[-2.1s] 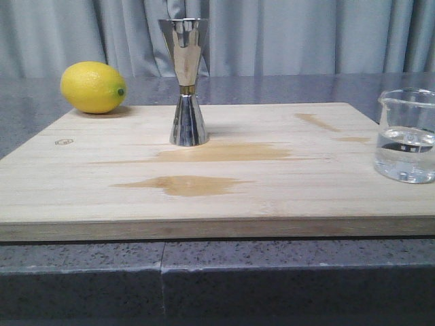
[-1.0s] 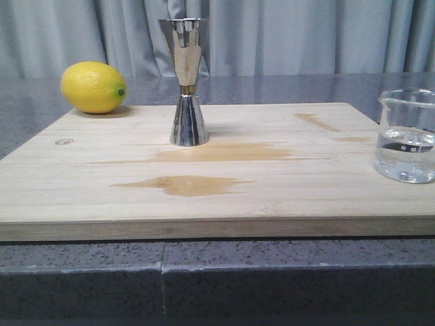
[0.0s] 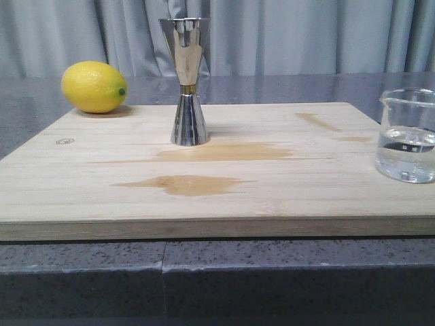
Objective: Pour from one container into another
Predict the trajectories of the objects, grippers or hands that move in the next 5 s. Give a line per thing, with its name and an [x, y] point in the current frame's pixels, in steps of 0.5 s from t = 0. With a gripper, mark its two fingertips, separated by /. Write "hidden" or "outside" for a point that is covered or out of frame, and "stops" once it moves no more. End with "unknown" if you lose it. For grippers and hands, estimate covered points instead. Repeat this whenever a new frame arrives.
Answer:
robot's left gripper: outside outside outside outside outside outside [16, 35]/[38, 44] [105, 76]/[114, 84] [143, 87]/[152, 98] [199, 75]/[209, 86] [211, 61]/[218, 68]

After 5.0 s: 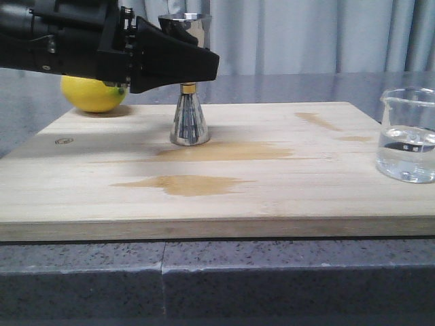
steel double-cone jigger: [188, 79] [189, 71] [192, 61] [195, 48] stops
small clear glass beaker: [409, 135] [409, 135] [409, 135] [409, 135] [409, 135] [409, 135] [409, 135] [409, 135] [409, 135] [407, 122] [405, 106]
robot's left gripper: [211, 61]/[218, 68] [212, 55]/[219, 59] [215, 34]/[222, 36] [217, 19]/[224, 21] stops
robot's right gripper: outside outside outside outside outside [424, 7]/outside [394, 93]/outside [363, 145]/[414, 131] [379, 139]/[432, 124] [356, 151]/[406, 134] [363, 145]/[397, 133]

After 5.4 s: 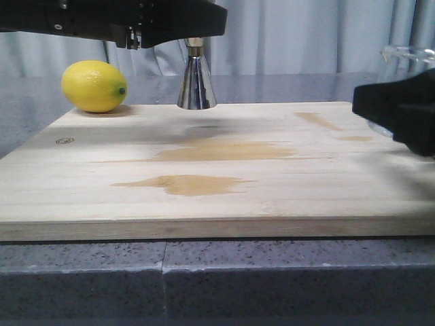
small clear glass beaker: [403, 93] [349, 25] hidden hidden hidden hidden hidden hidden hidden hidden hidden
robot's right gripper: [359, 100]/[394, 92] [309, 32]/[342, 30] outside outside outside outside outside outside outside outside outside

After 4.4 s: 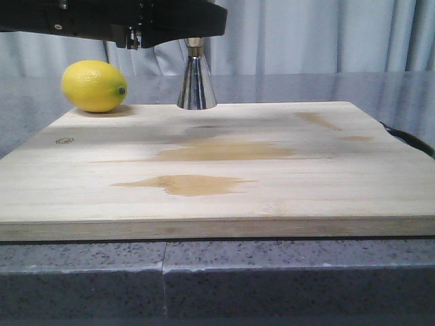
small clear glass beaker: hidden hidden hidden hidden hidden hidden hidden hidden hidden [343, 67] [337, 89]
robot's right gripper: outside outside outside outside outside outside outside outside [334, 38]/[360, 33] [312, 80]/[335, 72] [306, 105]/[328, 98]

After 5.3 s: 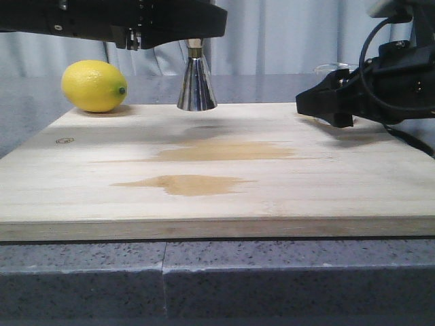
steel double-cone jigger: [195, 46] [195, 46] [195, 46] [195, 46] [196, 46] [195, 46] [195, 47] [193, 53] [192, 66] [196, 78] [196, 78]
robot's left gripper: [217, 21]/[224, 22] [217, 21]/[224, 22] [217, 21]/[224, 22] [217, 21]/[224, 22] [217, 21]/[224, 22] [217, 21]/[224, 22] [217, 21]/[224, 22] [211, 31]/[220, 33] [218, 62]/[225, 64] [219, 60]/[227, 63] [185, 58]/[201, 69]
robot's right gripper: [302, 109]/[332, 99] [310, 118]/[344, 110] [351, 98]/[394, 89] [421, 105]/outside outside outside outside outside stops

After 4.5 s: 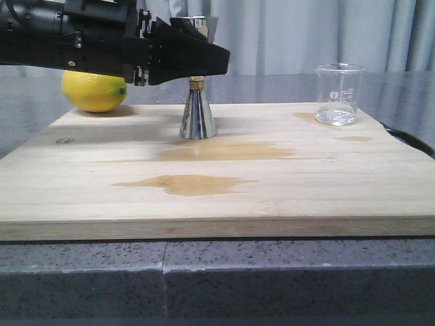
robot's left gripper: [219, 60]/[227, 63] [185, 58]/[201, 69] outside outside outside outside outside outside outside outside outside

